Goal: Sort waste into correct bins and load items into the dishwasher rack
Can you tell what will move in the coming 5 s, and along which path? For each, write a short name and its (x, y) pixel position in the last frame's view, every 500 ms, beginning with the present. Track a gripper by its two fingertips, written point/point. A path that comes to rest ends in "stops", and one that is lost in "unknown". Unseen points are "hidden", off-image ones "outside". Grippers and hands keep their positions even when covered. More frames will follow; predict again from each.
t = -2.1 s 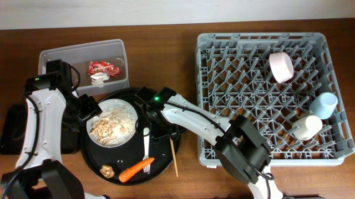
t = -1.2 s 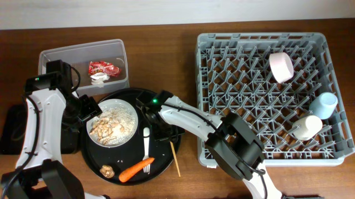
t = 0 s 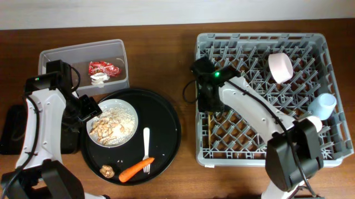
white plastic fork: (146, 150) (146, 150) (146, 150) (143, 152) (142, 153) (156, 143) (179, 126) (202, 110) (207, 107) stops
orange carrot: (136, 170) (136, 170) (136, 170) (136, 174) (139, 171) (143, 166) (146, 164) (149, 161) stops
brown food lump: (107, 171) (107, 171) (107, 171) (106, 171) (108, 173) (111, 174) (113, 175) (116, 175) stops
robot's left gripper: (79, 129)/(98, 117) (79, 129)/(98, 116) (79, 129)/(98, 117) (79, 129)/(98, 117) (79, 129)/(98, 117) (79, 130)/(98, 117) (79, 130)/(98, 117) (79, 130)/(98, 117) (82, 130)/(101, 118) (119, 141)/(144, 131) (145, 169)/(165, 148)
robot's right gripper: (206, 108)/(220, 108) (178, 107)/(196, 105) (146, 147)/(164, 143) (142, 162)/(156, 159) (147, 163)/(147, 163) (170, 140)/(170, 140) (206, 99)/(207, 99) (206, 117)/(210, 117) (201, 102)/(220, 102) (266, 91)/(295, 100) (275, 94)/(303, 104)

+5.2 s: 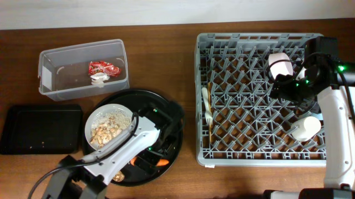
orange carrot: (149, 161) (149, 161) (151, 155) (146, 140) (123, 126) (60, 129) (42, 137) (46, 146) stops
robot's left gripper: (148, 173)/(164, 151) (141, 166)/(153, 143) (143, 159)/(148, 149) (142, 157)/(146, 152) (118, 118)/(124, 113) (34, 133)/(35, 126) (35, 142)/(37, 134) (34, 146)/(42, 125) (83, 155)/(102, 133) (114, 175)/(135, 159) (114, 182)/(135, 166)

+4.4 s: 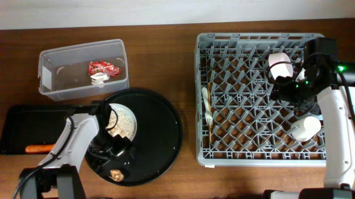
brown food lump: (116, 175) (116, 175) (116, 175) (118, 175) (120, 174) (121, 174) (121, 174) (120, 171) (108, 158) (67, 137) (49, 139)
robot's left gripper: (112, 176)/(133, 159) (116, 181)/(137, 165) (110, 180)/(130, 164) (111, 179)/(131, 163) (114, 175)/(128, 163) (115, 178)/(126, 169) (116, 176)/(125, 169) (118, 175)/(124, 170) (109, 160)/(115, 155) (53, 136)/(56, 128) (44, 143)/(45, 139)

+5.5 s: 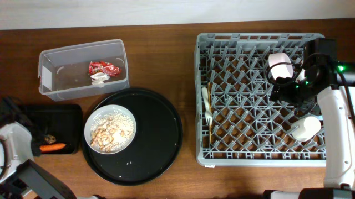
white plate: (110, 129) (110, 129) (110, 129) (111, 129) (111, 129) (111, 129) (111, 129) (111, 130) (109, 131) (102, 133) (97, 131)
rice and food scraps: (112, 133) (112, 133) (112, 133) (112, 133) (112, 133) (112, 133) (112, 133) (111, 133) (110, 134) (104, 136) (99, 135)
robot's left gripper: (39, 149)/(47, 126) (78, 124)/(99, 106) (124, 120)/(144, 117) (133, 120)/(153, 118) (134, 127)/(153, 125) (137, 127)/(156, 125) (134, 132)/(150, 130) (133, 132)/(142, 131) (136, 131)/(136, 131) (128, 133)/(128, 133) (121, 131)/(121, 131)

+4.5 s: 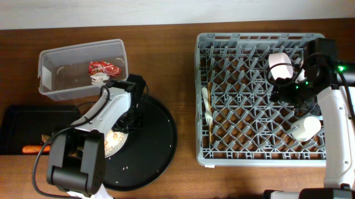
white plate: (102, 133) (97, 131) (80, 124) (57, 116) (50, 112) (48, 110) (48, 108) (49, 106) (48, 109) (46, 107) (50, 101)
rice and food scraps: (103, 137) (98, 135) (83, 128) (60, 120) (53, 117) (52, 118) (52, 120) (53, 126) (53, 131) stops
robot's left gripper: (128, 133)/(128, 133) (121, 131)/(121, 131) (104, 118)/(104, 118) (82, 107)/(82, 107) (75, 97)/(75, 97) (71, 93)/(71, 93) (65, 93)/(65, 93) (60, 93)/(60, 93) (55, 95)/(55, 95) (49, 95)/(49, 95) (52, 91)/(52, 91)

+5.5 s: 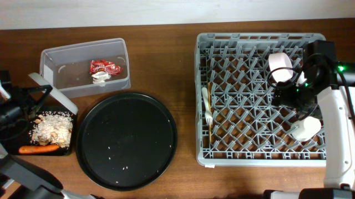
white plate: (53, 93) (65, 91) (112, 115) (129, 132) (135, 137) (135, 137) (135, 137) (137, 137) (142, 139) (167, 120) (196, 94)
robot's left gripper: (52, 87)/(52, 87) (64, 86)/(64, 86) (131, 114)/(131, 114) (153, 136)/(153, 136) (147, 134)/(159, 136) (78, 135)/(103, 118) (64, 151)/(85, 127) stops
robot's right gripper: (276, 103)/(305, 112) (276, 103)/(306, 112) (276, 104)/(306, 112) (277, 105)/(306, 113) (277, 105)/(306, 113) (219, 95)/(245, 91) (156, 133)/(176, 121) (158, 137)/(167, 133) (163, 134)/(163, 134) (237, 63)/(238, 63) (274, 53)/(274, 53)

